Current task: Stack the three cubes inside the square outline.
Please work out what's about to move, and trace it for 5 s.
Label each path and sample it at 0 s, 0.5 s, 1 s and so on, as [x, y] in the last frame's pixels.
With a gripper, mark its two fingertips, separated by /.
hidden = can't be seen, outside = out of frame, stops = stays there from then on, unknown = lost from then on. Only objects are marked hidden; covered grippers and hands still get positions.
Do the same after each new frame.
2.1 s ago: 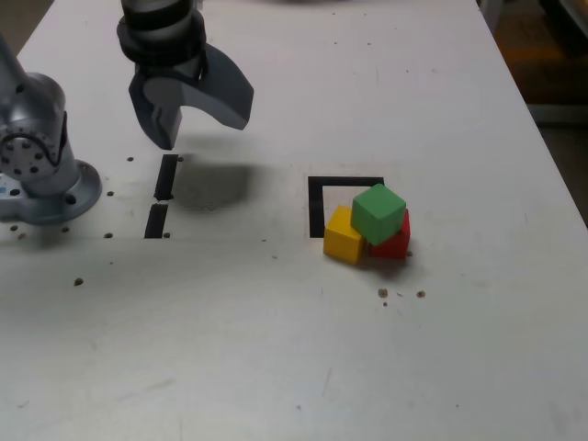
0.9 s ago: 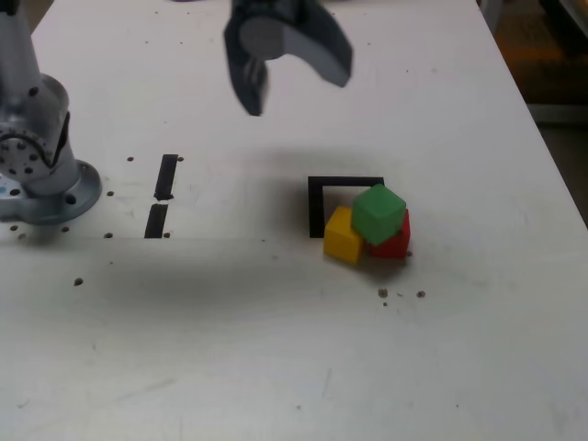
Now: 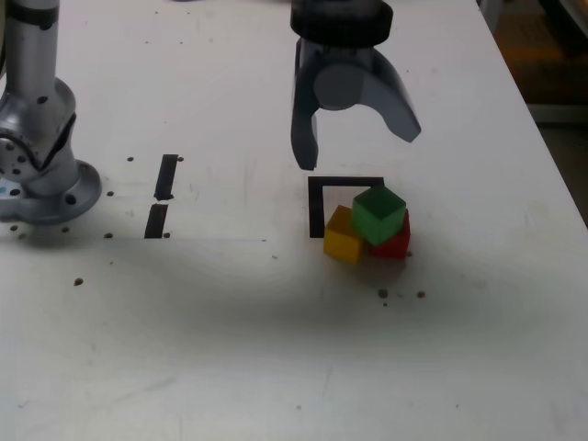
green cube: [379, 214] [379, 214] [379, 214] [379, 214] [376, 214] [357, 205] [321, 155] [266, 121] [265, 119] [276, 133] [276, 142]
gripper: [400, 170]/[311, 162] [413, 193]/[327, 183] [406, 210]/[323, 198] [413, 237]/[332, 223] [389, 244]/[327, 233] [360, 239]/[335, 235] [339, 193]/[316, 191] [244, 141]/[223, 137] [263, 144]/[242, 138] [302, 161]/[256, 146] [309, 169]/[244, 149]

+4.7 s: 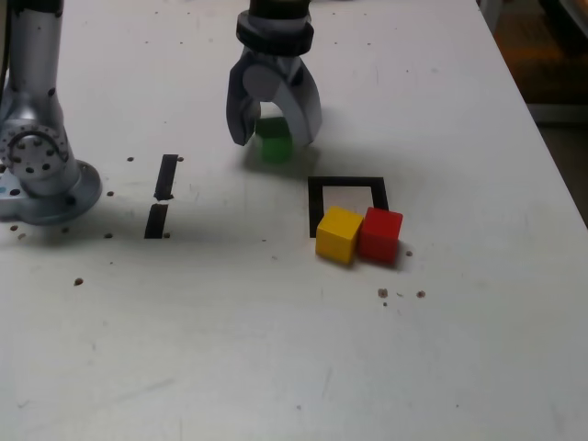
green cube: [274, 140] [277, 144] [284, 149] stops
yellow cube: [339, 235] [339, 235] [339, 235] [339, 235] [339, 235] [339, 235] [320, 261] [312, 272] stops
red cube: [380, 235] [380, 235] [380, 235] [380, 235] [380, 235] [380, 235] [380, 235] [380, 235] [380, 235] [369, 209] [355, 177]
gripper: [309, 165]/[250, 145] [316, 161]/[250, 143] [370, 160]/[296, 145] [427, 171]/[351, 156] [438, 196]/[365, 178] [439, 238]/[364, 215] [406, 277]/[329, 247] [426, 270]/[348, 242] [407, 276]/[348, 253] [365, 258]/[357, 255] [364, 202]/[356, 200]

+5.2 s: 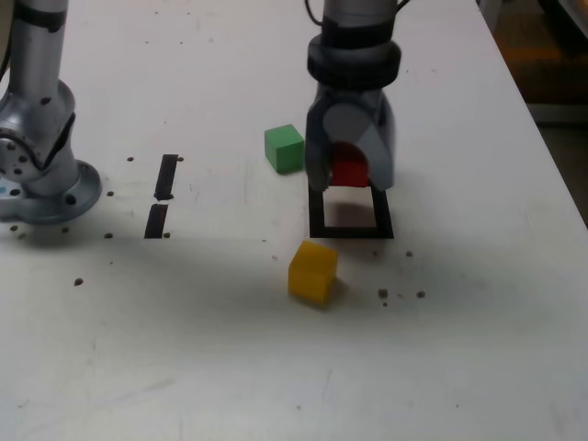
red cube: [349, 164] [350, 180] [348, 192] [345, 194] [345, 194] [345, 194] [345, 194] [345, 194] hidden hidden [345, 194]
gripper: [345, 187]/[336, 186] [347, 213]/[338, 212] [361, 218]/[335, 216] [391, 223]/[327, 217] [398, 194]/[323, 189] [346, 128]/[269, 127] [329, 121]/[255, 119] [350, 177]/[269, 156] [345, 253]/[264, 217] [356, 247]/[273, 219] [369, 287]/[286, 253]

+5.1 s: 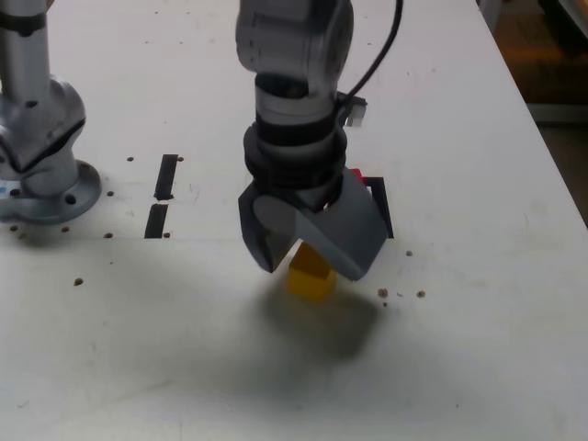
yellow cube: [312, 272] [312, 272] [313, 277] [302, 203] [310, 148] [342, 131] [347, 150] [348, 158] [350, 160] stops
gripper: [371, 295]/[288, 261] [351, 320]/[279, 284] [316, 314]/[296, 305] [261, 244]/[246, 237] [325, 178]/[307, 175] [342, 163]/[322, 160] [363, 187]/[333, 183] [369, 195]/[329, 189] [380, 199]/[324, 192] [395, 198]/[330, 191] [391, 120]/[311, 123]

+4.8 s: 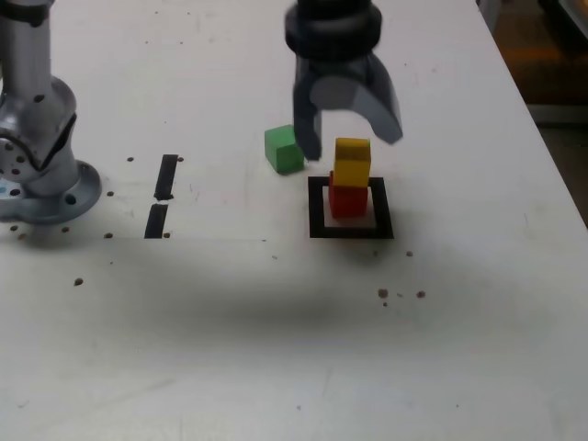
green cube: [284, 149] [284, 149] [284, 149] [284, 149] [284, 149] [284, 149] [276, 127] [307, 103] [334, 90] [348, 119] [360, 129]
gripper: [396, 158]/[322, 156] [364, 101]/[284, 107] [324, 112]/[252, 114] [319, 139]/[253, 136] [322, 161]/[259, 155] [281, 166]/[261, 164] [261, 142]/[258, 142] [273, 76]/[269, 75] [323, 107]/[318, 106] [347, 137]/[336, 135] [376, 149]/[346, 144]

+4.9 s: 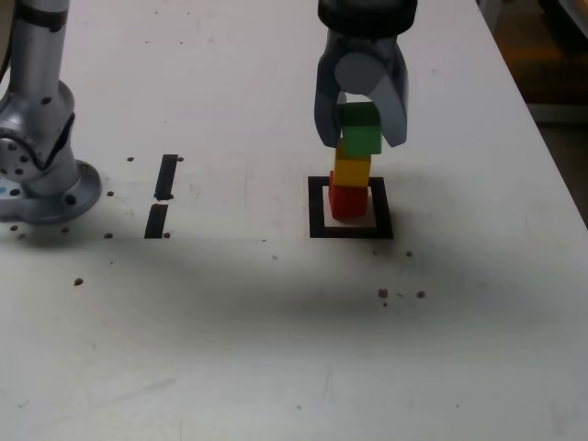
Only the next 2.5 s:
gripper: [370, 147]/[348, 144] [384, 151]/[343, 145] [399, 155]/[337, 145] [407, 92]/[318, 87] [278, 104]/[192, 97] [256, 170]/[176, 163]

